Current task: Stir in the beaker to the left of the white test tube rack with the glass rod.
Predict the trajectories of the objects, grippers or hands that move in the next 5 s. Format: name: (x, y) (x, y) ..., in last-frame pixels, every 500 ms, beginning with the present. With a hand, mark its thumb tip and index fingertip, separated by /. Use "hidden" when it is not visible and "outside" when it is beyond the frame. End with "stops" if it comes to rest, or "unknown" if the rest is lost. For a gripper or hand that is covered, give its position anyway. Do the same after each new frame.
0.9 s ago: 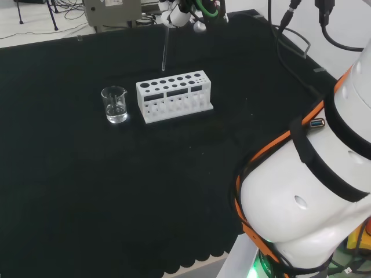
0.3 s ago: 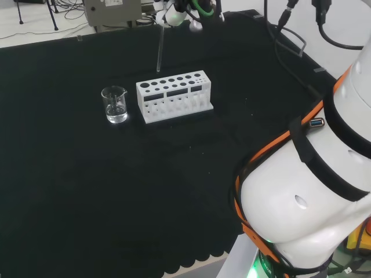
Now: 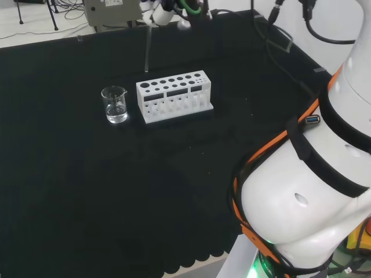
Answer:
glass rod: (148, 45) (121, 50) (110, 57) (110, 58) (115, 63) (115, 74) (112, 76) (110, 77) (119, 79) (111, 84) (106, 78)
white robot hand: (153, 23)/(147, 20) (126, 28)/(120, 24) (115, 34)/(108, 30) (115, 35)/(108, 31) (119, 41)/(113, 37) (120, 52)/(113, 47) (117, 54)/(110, 50) (114, 56)/(107, 52) (123, 57)/(116, 53) (115, 63)/(108, 59) (108, 57)/(101, 53)

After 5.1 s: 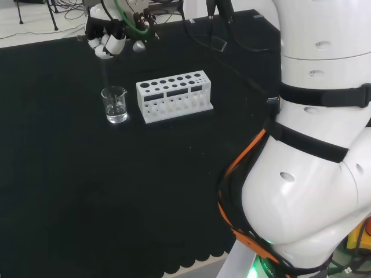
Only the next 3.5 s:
glass rod: (105, 77) (115, 75) (122, 79) (113, 80) (107, 71) (114, 71) (116, 77) (110, 77)
white robot hand: (106, 56)/(99, 52) (118, 53)/(111, 50) (126, 57)/(119, 53) (117, 58)/(110, 54) (109, 48)/(102, 44) (117, 48)/(110, 44) (121, 54)/(114, 50) (114, 55)/(107, 51)

